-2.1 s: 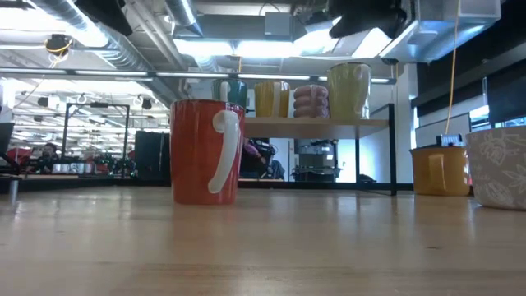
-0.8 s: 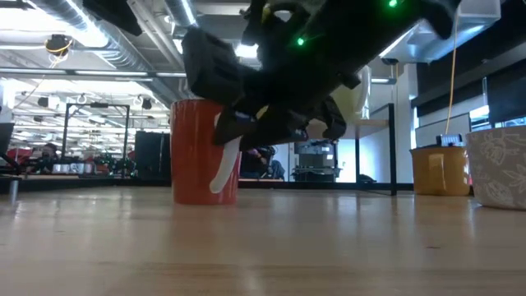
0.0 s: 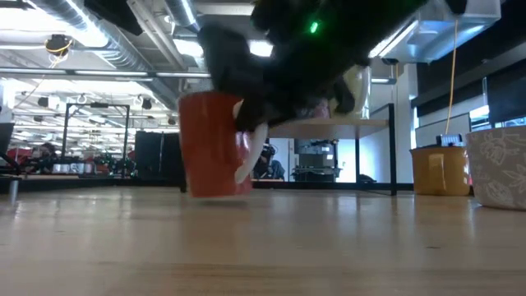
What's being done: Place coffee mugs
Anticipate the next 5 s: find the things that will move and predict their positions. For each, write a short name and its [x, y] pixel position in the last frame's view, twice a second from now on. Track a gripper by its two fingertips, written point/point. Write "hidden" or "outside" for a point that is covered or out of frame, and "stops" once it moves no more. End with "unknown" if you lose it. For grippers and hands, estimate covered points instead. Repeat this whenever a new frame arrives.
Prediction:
red mug with white handle: [219, 144] [275, 52] [286, 64] [297, 77] [306, 87] stops
robot's left gripper: [140, 33]/[135, 24] [145, 28]/[140, 18] [148, 23]/[144, 12] [150, 21]/[146, 9] [152, 21]/[148, 9] [152, 20]/[149, 9] [152, 20]/[149, 10] [152, 20]/[149, 10] [152, 20]/[149, 10] [153, 20]/[149, 10] [168, 10]/outside
robot's right gripper: [240, 123]/[244, 124] [294, 36]/[297, 37] [310, 45]/[313, 46] [311, 64]/[314, 65] [310, 77]/[313, 78] [310, 80]/[313, 80] [304, 81]/[317, 83] [306, 91]/[322, 93] [320, 66]/[335, 66] [378, 9]/[381, 19] outside/[519, 50]

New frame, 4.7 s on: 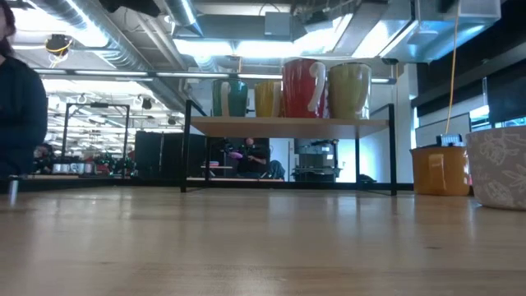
beige floral mug: [514, 167] [514, 167] [495, 153] [476, 139] [408, 125] [342, 152] [312, 163] [311, 164] [311, 164] [308, 164] [301, 151]
robot's left gripper: [158, 14]/[154, 1] [181, 18]/outside [212, 22]/[214, 2] [218, 28]/[221, 9] [218, 28]/[221, 9] [216, 30]/[220, 11] [214, 33]/[218, 15] [238, 34]/[242, 14] [258, 56]/[264, 36] stops
robot's right gripper: outside/[443, 14] outside outside/[524, 147] [518, 147]/[516, 148] [393, 98]/[392, 99] [318, 138]/[318, 138] [306, 142]/[305, 143] [359, 13]/[349, 30] [404, 113]/[389, 129] [345, 145]/[340, 155] [336, 147]/[336, 148]

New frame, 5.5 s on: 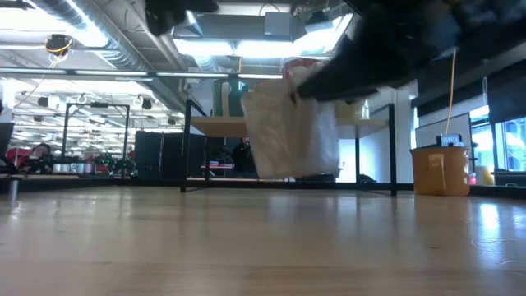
beige floral mug: [291, 130] [242, 75] [228, 74] [208, 137] [222, 154] [227, 161] [225, 162] [224, 163] [224, 144] [237, 103] [250, 73]
robot's left gripper: [217, 13]/outside outside outside [157, 13]/outside [159, 11]/outside [159, 11]/outside [157, 9]/outside [156, 10]/outside [156, 9]/outside outside outside
robot's right gripper: [296, 94]/[296, 95] [223, 35]/[223, 35] [212, 32]/[212, 32] [180, 112]/[180, 112] [196, 150]/[201, 153] [243, 151]/[263, 163] [237, 146]/[258, 154] [243, 160]/[254, 162] [247, 143]/[251, 144] [251, 56]/[255, 57] [258, 64]/[261, 64]

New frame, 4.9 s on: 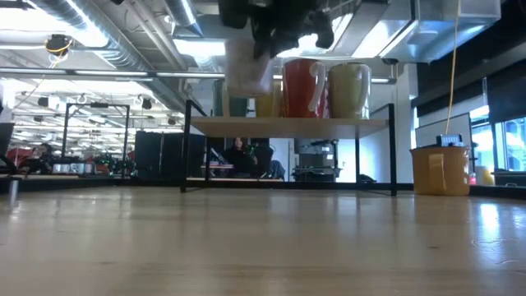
beige floral mug: [249, 67] [255, 95] [255, 95] [255, 95] [255, 95] [256, 95] stops
robot's left gripper: outside outside outside outside outside [184, 33]/[186, 27] [221, 84]/[226, 82] [235, 91]/[240, 90] [232, 78]/[238, 76] [194, 29]/[195, 21] [172, 27]/[169, 17]
robot's right gripper: [257, 57]/[261, 58] [260, 84]/[263, 85] [256, 92]/[265, 94] [254, 82]/[268, 85] [254, 59]/[268, 64] outside/[276, 3] outside/[298, 0] [295, 1]/[304, 6] outside/[303, 5] [344, 7]/[350, 13] [410, 74]/[419, 77]

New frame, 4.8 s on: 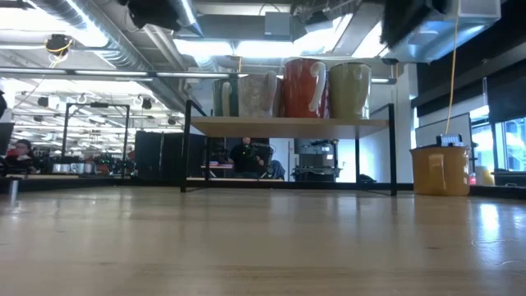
robot's left gripper: [179, 27]/[178, 18] [171, 26]/[169, 17] [189, 11]/[188, 1] [199, 22]/[199, 12] [199, 21]/[200, 11] [199, 21]/[200, 11] [199, 21]/[200, 11] [199, 20]/[200, 11] [199, 20]/[199, 10] [199, 19]/[199, 9] [199, 16]/[197, 6]
robot's right gripper: [379, 46]/[388, 50] [409, 86]/[419, 93] [370, 30]/[376, 39] [363, 70]/[372, 73] [348, 76]/[358, 79] [350, 82]/[352, 83] [356, 81]/[359, 81] [357, 85]/[365, 87] [363, 81]/[374, 85] [367, 70]/[375, 81] outside

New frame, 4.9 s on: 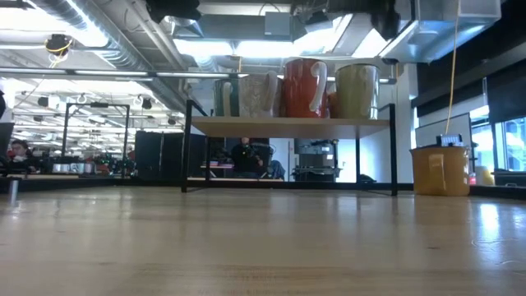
red mug with white handle: [306, 89] [306, 89] [306, 89] [307, 88] [307, 88] [311, 89] [314, 89] stops
robot's left gripper: [199, 17]/[198, 6] [199, 15]/[197, 4] [199, 15]/[197, 4] [199, 16]/[197, 4] [199, 16]/[197, 4] [199, 16]/[197, 4] [199, 16]/[197, 4] [199, 16]/[197, 4] [199, 16]/[197, 4] [198, 15]/[196, 3] [192, 6]/outside
robot's right gripper: outside/[327, 9] [317, 5]/[324, 15] [316, 65]/[327, 70] [313, 74]/[320, 76] [318, 74]/[321, 74] [325, 76]/[328, 77] [325, 77]/[329, 78] [322, 73]/[335, 76] [324, 60]/[335, 69] [318, 29]/[324, 46] [259, 44]/[271, 50]

